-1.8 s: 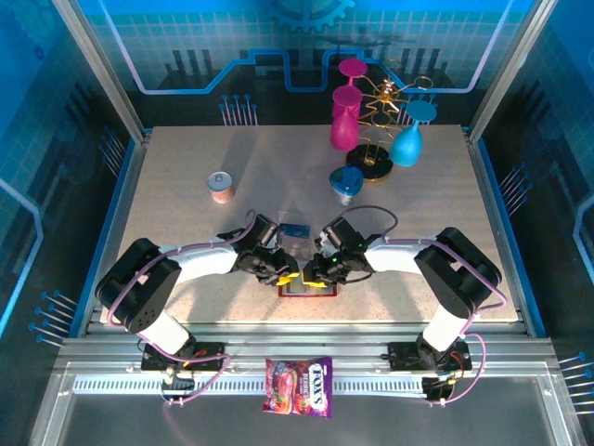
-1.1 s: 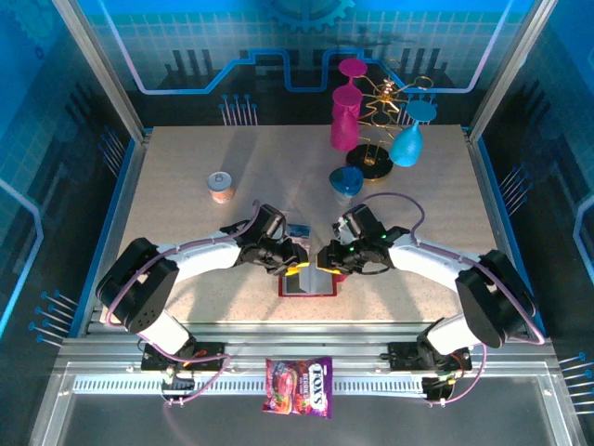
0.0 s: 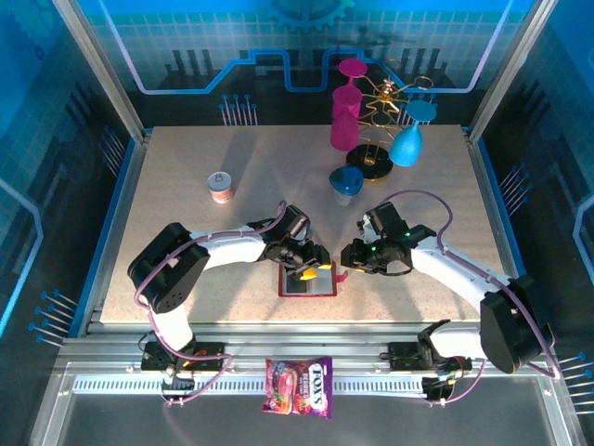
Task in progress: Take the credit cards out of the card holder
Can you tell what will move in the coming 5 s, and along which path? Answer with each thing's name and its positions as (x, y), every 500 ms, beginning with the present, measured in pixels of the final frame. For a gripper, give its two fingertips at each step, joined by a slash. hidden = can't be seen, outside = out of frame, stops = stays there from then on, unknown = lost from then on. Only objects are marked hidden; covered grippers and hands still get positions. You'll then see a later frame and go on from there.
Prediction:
robot's left gripper: (316, 274)/(329, 267) (317, 271)/(329, 264) (300, 275)/(311, 268) (288, 276)/(293, 273) (288, 276)/(291, 274) (288, 277)/(290, 276) (286, 280)/(289, 278) (286, 280)/(289, 279) (288, 277)/(290, 275) (294, 273)/(295, 272) (290, 276)/(291, 275)
robot's right gripper: (342, 263)/(351, 266) (338, 263)/(346, 266) (325, 267)/(332, 269) (306, 275)/(311, 277) (301, 276)/(307, 277) (301, 277)/(306, 278) (301, 277)/(308, 279) (303, 277)/(310, 278) (303, 274)/(311, 276) (305, 273)/(312, 275) (308, 274)/(314, 276)

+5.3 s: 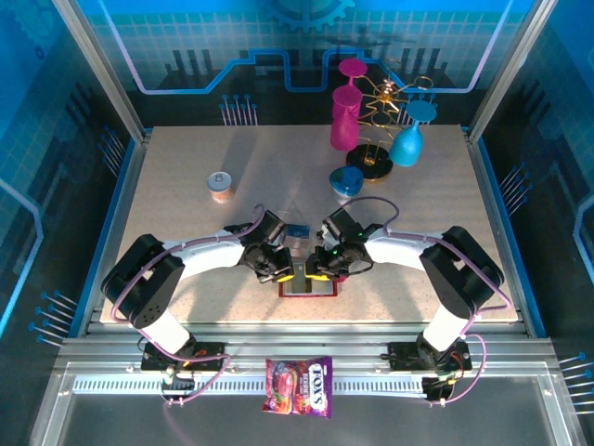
black credit card: (302, 279) (302, 279) (302, 279) (302, 279) (303, 279) (310, 279) (316, 279) (316, 278) (316, 276) (316, 272) (316, 258)
robot's left gripper: (290, 277)/(291, 276) (289, 278)/(291, 277) (288, 279)/(290, 278) (288, 280)/(290, 279) (288, 280)/(290, 279) (288, 280)/(290, 279) (288, 280)/(290, 279) (288, 280)/(290, 279) (288, 280)/(291, 279) (287, 269)/(290, 267) (275, 265)/(278, 263)
robot's right gripper: (307, 274)/(314, 276) (307, 276)/(313, 278) (307, 277)/(313, 279) (307, 278)/(311, 279) (309, 278)/(312, 279) (318, 276)/(320, 277) (324, 276)/(326, 277) (324, 274)/(327, 276) (321, 273)/(323, 274) (322, 269)/(324, 270) (322, 253)/(322, 253)

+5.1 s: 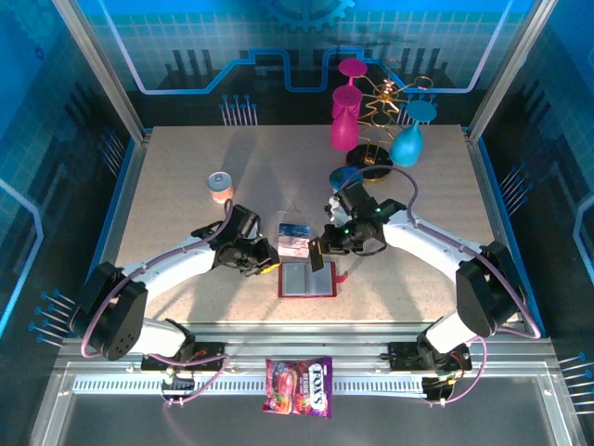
black credit card: (316, 255) (314, 237) (310, 222) (306, 219) (297, 215) (293, 215) (296, 216) stops
robot's left gripper: (274, 266)/(278, 264) (269, 267)/(273, 265) (265, 268)/(269, 265) (264, 268)/(268, 265) stops
robot's right gripper: (322, 251)/(322, 251) (320, 236)/(320, 236) (314, 218)/(315, 218) (306, 218)/(307, 218) (298, 212)/(299, 212) (294, 211)/(294, 211) (297, 212)/(297, 212) (297, 215)/(297, 215) (296, 219)/(297, 217) (297, 217)/(298, 211) (295, 207)/(297, 200)

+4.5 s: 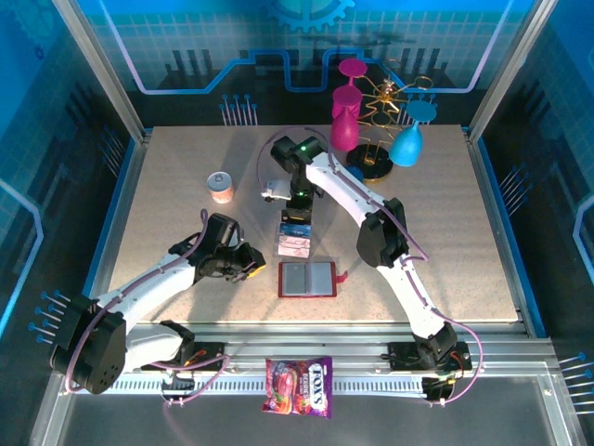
robot's left gripper: (260, 268)/(264, 265) (260, 268)/(264, 265) (260, 268)/(264, 265) (260, 270)/(264, 266) (263, 270)/(267, 266) (273, 272)/(277, 270) (278, 273)/(281, 270) (281, 276)/(283, 274) (280, 282)/(282, 281) stops
robot's right gripper: (297, 217)/(298, 211) (295, 207)/(297, 200) (298, 211)/(299, 203) (298, 211)/(300, 204) (298, 203)/(301, 195) (298, 223)/(302, 216) (296, 251)/(299, 250) (295, 270)/(300, 270) (290, 278)/(297, 278) (290, 282)/(300, 283) (293, 281)/(304, 281)

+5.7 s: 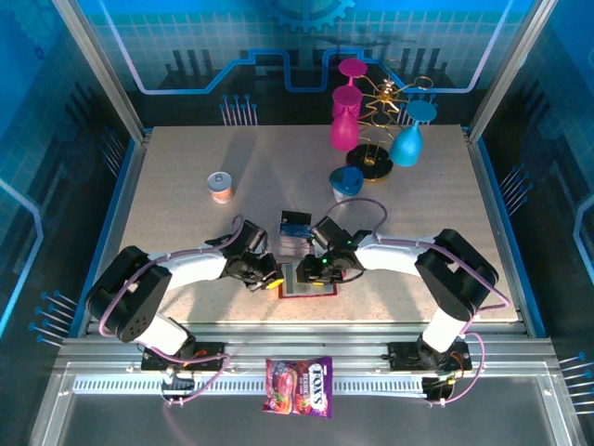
robot's left gripper: (279, 282)/(282, 280) (285, 276)/(289, 273) (290, 277)/(296, 273) (292, 278)/(297, 274) (293, 277)/(298, 273) (298, 272)/(304, 267) (309, 267)/(317, 261) (315, 269)/(324, 264) (315, 272)/(325, 266) (315, 271)/(325, 266) (306, 273)/(314, 267)
robot's right gripper: (300, 280)/(311, 281) (301, 280)/(311, 281) (302, 279)/(312, 282) (302, 279)/(312, 282) (304, 279)/(313, 282) (314, 263)/(323, 267) (326, 261)/(336, 265) (331, 265)/(341, 269) (332, 266)/(342, 270) (331, 269)/(341, 272) (320, 270)/(329, 273)

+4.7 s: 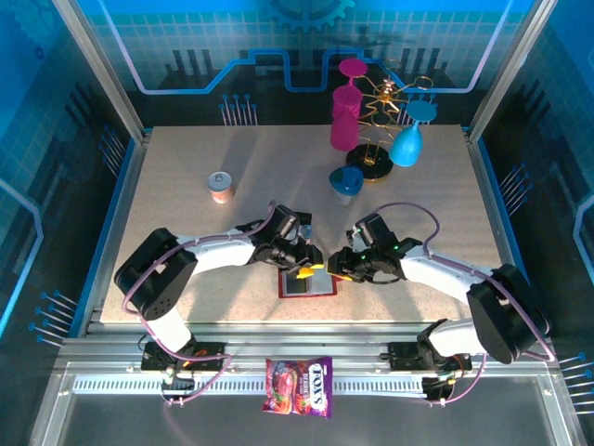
robot's left gripper: (313, 272)/(322, 266) (301, 274)/(309, 269) (293, 277)/(300, 273) (293, 279)/(296, 277) (292, 279)/(294, 278) stops
robot's right gripper: (328, 270)/(338, 274) (315, 270)/(323, 273) (307, 266)/(315, 269) (303, 276)/(309, 277) (300, 275)/(304, 276) stops

